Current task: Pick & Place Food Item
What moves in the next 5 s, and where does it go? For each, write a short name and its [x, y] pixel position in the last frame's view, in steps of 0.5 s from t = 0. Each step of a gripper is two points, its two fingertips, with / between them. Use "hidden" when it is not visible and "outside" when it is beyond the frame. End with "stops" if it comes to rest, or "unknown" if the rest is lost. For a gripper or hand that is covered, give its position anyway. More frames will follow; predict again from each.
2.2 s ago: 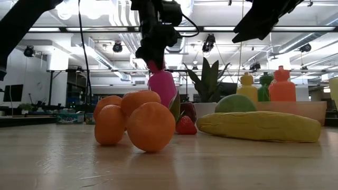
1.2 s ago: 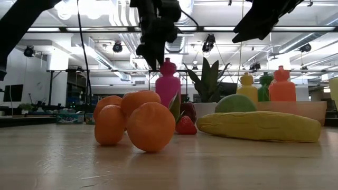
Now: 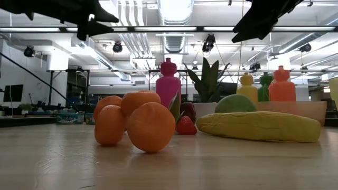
robot's left gripper: [114, 30]/[119, 20] [112, 32]/[116, 23] [111, 39]/[115, 29] [111, 39]/[115, 28] [108, 48]/[112, 39] [97, 66]/[102, 60] [94, 69]/[99, 64] [88, 75]/[92, 70] stops
robot's right gripper: [234, 32]/[233, 41] [234, 32]/[233, 41] [234, 32]/[233, 41] [234, 32]/[233, 41] [232, 27]/[228, 35] [220, 22]/[217, 31] [195, 21]/[196, 27] [175, 38]/[178, 44] [168, 54]/[170, 59] [164, 66]/[167, 71] [164, 70]/[167, 73]

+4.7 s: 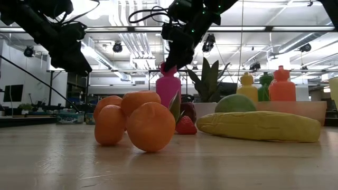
pink bottle: [168, 91] [168, 91] [171, 87] [189, 71] [224, 57] [245, 66] [260, 82] [264, 90] [261, 92] [260, 93] [261, 95]
robot's right gripper: [165, 69]/[168, 73] [164, 69]/[166, 72] [165, 68]/[167, 71] [186, 44]/[189, 49] [220, 32]/[227, 36] [240, 46]/[251, 47] [250, 62]/[262, 61] [251, 72]/[263, 71] [251, 73]/[263, 72] [251, 73]/[263, 72] [244, 65]/[263, 65]

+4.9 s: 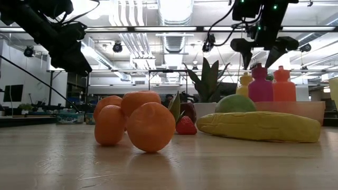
robot's right gripper: [246, 69]/[265, 68] [233, 41]/[249, 42] [205, 15]/[215, 22] [204, 8]/[206, 16] [204, 16]/[203, 27] [221, 25]/[209, 32] [242, 56]/[212, 50] [250, 78]/[217, 72] [253, 96]/[220, 89] [250, 112]/[219, 102] [249, 112]/[218, 102]

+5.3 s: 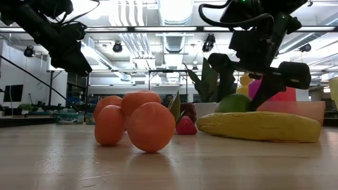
green pear: [236, 112] [236, 112] [236, 112] [263, 112] [296, 111] [329, 111] hidden hidden [327, 112] [311, 113] [312, 113]
robot's right gripper: [247, 111]/[220, 102] [246, 111]/[221, 103] [244, 111]/[221, 103] [244, 107]/[221, 100] [252, 58]/[237, 63] [285, 38]/[282, 47] [290, 38]/[290, 43] [290, 33]/[293, 43] [309, 54]/[327, 61] [304, 86]/[328, 89] [294, 86]/[319, 92]

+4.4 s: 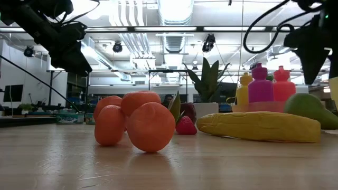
robot's right gripper: [310, 84]/[333, 86] [290, 82]/[313, 88] [297, 81]/[306, 86] [316, 83]/[293, 83] [321, 105]/[305, 101] [312, 108]/[299, 105] [309, 106]/[299, 105] [307, 106]/[300, 105] [306, 101]/[299, 102] stops

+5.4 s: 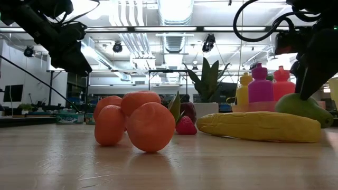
green pear: [303, 112] [302, 111] [307, 113] [312, 114] [312, 114] [312, 114] [312, 114] [312, 114] [312, 114] [313, 114] [309, 115]
robot's right gripper: [304, 100]/[299, 103] [304, 98]/[298, 102] [301, 87]/[297, 92] [294, 83]/[293, 89] [284, 81]/[299, 92] [284, 83]/[306, 96] [293, 81]/[304, 95] [308, 83]/[298, 94] [305, 91]/[291, 97] [318, 96]/[296, 98] [321, 112]/[299, 110]

